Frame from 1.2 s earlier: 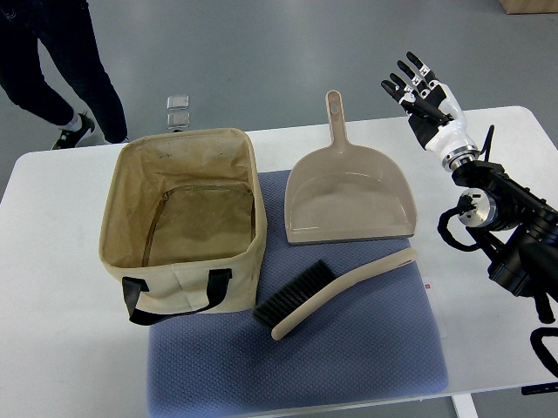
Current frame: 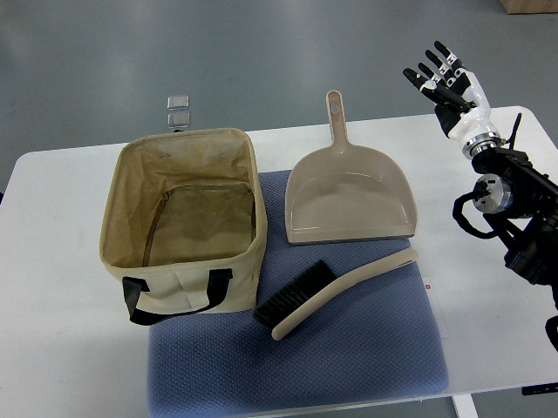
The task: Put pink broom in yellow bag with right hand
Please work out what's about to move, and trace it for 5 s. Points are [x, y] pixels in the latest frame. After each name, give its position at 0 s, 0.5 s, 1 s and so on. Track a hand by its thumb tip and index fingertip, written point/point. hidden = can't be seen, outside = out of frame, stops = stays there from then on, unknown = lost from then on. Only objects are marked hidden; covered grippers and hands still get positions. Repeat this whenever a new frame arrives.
pink broom with black bristles: [328, 291] [328, 291] [328, 291] [328, 291] [328, 291] [328, 291] [328, 291] [328, 291] [328, 291] [328, 291] [341, 252]
white and black robot hand: [405, 71]/[419, 65] [394, 92]/[410, 70] [392, 170]/[378, 128] [395, 263]/[341, 209] [382, 294]/[330, 246] [377, 292]/[331, 248] [374, 288]/[337, 257] [367, 286]/[338, 265] [365, 284]/[344, 271] [366, 274]/[350, 264] [381, 235]/[366, 225]

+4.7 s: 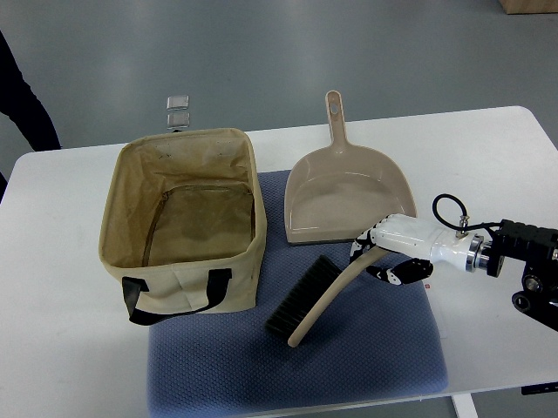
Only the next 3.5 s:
pink broom with black bristles: [329, 290] [350, 227] [389, 100] [302, 78] [221, 152] [204, 185] [201, 197] [201, 198]
white and black robot hand: [367, 269]/[351, 259] [391, 212]/[376, 202] [434, 92]/[420, 77] [349, 64]/[333, 50] [264, 125]/[246, 116] [267, 139]/[234, 102] [302, 117]/[287, 71] [336, 85]/[359, 58]

